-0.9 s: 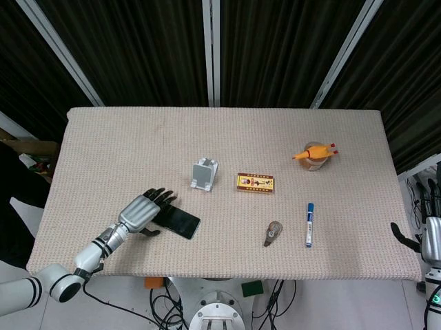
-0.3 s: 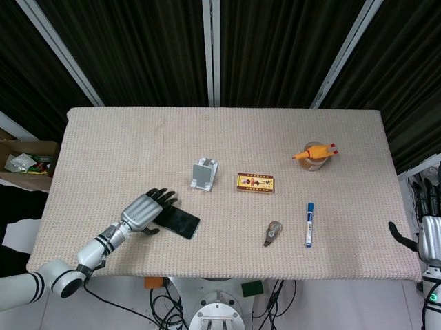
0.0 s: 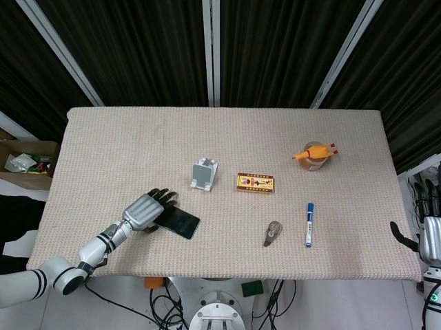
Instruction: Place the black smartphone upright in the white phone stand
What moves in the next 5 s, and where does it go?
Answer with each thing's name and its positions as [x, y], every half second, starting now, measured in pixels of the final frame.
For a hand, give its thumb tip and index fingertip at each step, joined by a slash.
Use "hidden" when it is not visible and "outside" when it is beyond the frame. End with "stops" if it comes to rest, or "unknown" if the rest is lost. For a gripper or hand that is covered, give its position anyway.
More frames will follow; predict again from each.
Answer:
black smartphone: [176, 220] [176, 221] [178, 219] [176, 212] [167, 192] [172, 177] [180, 176] [184, 179] [191, 177] [196, 171] [199, 171]
left robot hand: [158, 227]/[177, 202] [157, 225]/[176, 204] [159, 223]/[176, 203] [158, 218]/[174, 197] [152, 197]/[167, 179] [164, 184]/[177, 171] [179, 183]/[189, 179] [184, 188]/[194, 187] [193, 186]/[203, 186] [199, 181]/[208, 181] [201, 182]/[211, 183]
right robot hand: [392, 222]/[416, 183] [392, 222]/[416, 184] [391, 223]/[414, 184] [391, 222]/[413, 184] [391, 222]/[415, 183] [391, 221]/[416, 183] [392, 222]/[417, 184] [392, 222]/[416, 184] [393, 223]/[419, 186] [397, 223]/[424, 187] [398, 223]/[425, 187]

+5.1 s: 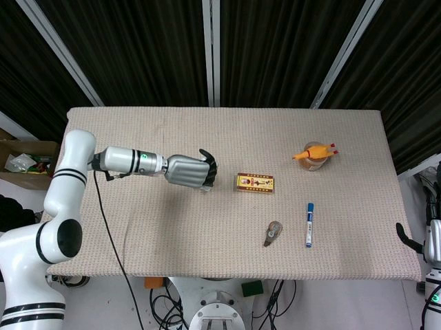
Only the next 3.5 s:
left robot hand: [202, 182]/[212, 184] [200, 184]/[209, 185] [200, 184]/[210, 185] [201, 181]/[211, 182] [201, 174]/[212, 171] [201, 170]/[217, 164] [189, 146]/[205, 135] [121, 192]/[110, 146]

